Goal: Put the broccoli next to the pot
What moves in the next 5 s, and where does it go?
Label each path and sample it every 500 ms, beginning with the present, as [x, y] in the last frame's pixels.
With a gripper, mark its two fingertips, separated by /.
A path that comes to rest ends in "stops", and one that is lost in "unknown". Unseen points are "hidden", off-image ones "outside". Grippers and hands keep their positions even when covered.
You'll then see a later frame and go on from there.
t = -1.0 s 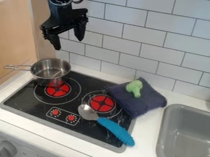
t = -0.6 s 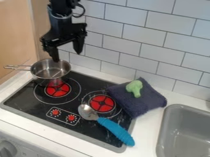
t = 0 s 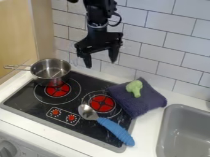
green toy broccoli: [135, 88] [136, 88] [141, 88] [141, 87] [141, 87] [131, 81] [101, 78] [78, 78] [60, 81] [43, 84] [30, 92]
black robot gripper: [89, 68]/[113, 63] [111, 79]/[137, 76] [123, 88]/[148, 87] [129, 92]/[151, 93] [132, 92]/[148, 92] [123, 87]/[140, 86] [93, 85]/[110, 82] [70, 86]/[87, 81] [53, 90]/[69, 84] [36, 94]/[51, 86] [22, 104]/[37, 94]

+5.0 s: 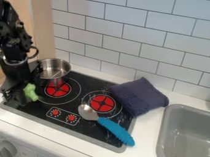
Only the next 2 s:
black robot gripper: [22, 104]/[37, 94] [23, 103]/[39, 92] [23, 103]/[42, 90] [21, 96]/[41, 82] [18, 85]/[39, 69]

